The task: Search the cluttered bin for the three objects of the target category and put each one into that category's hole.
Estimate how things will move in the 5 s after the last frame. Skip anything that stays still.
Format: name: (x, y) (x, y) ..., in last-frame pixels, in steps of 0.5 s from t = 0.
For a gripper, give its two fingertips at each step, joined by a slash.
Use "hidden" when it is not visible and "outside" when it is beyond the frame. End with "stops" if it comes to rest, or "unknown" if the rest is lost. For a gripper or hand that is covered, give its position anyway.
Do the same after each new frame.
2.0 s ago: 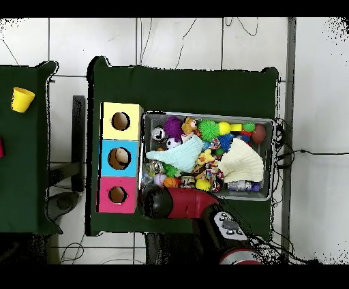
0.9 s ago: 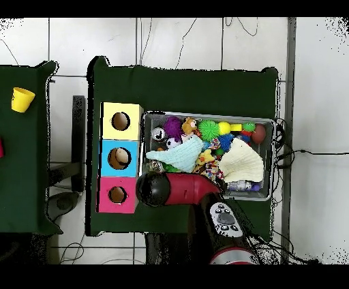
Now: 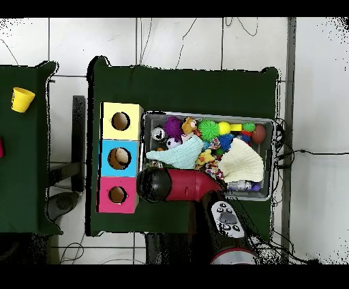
gripper: (151, 178)/(162, 178) (150, 172)/(161, 172) (146, 164)/(157, 165) (145, 154)/(155, 154) (145, 153)/(155, 154) (145, 155)/(155, 155) (147, 161)/(157, 161) (148, 169)/(159, 169) stops

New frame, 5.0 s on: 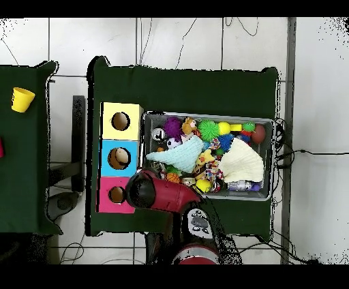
gripper: (148, 169)/(158, 171) (151, 169)/(161, 171) (160, 170)/(170, 172) (162, 172)/(171, 174) (159, 171)/(169, 174) (153, 174)/(163, 177) (149, 191)/(160, 194) (150, 207)/(160, 209) (155, 207)/(164, 208) (153, 206)/(163, 207) (149, 210)/(160, 211)

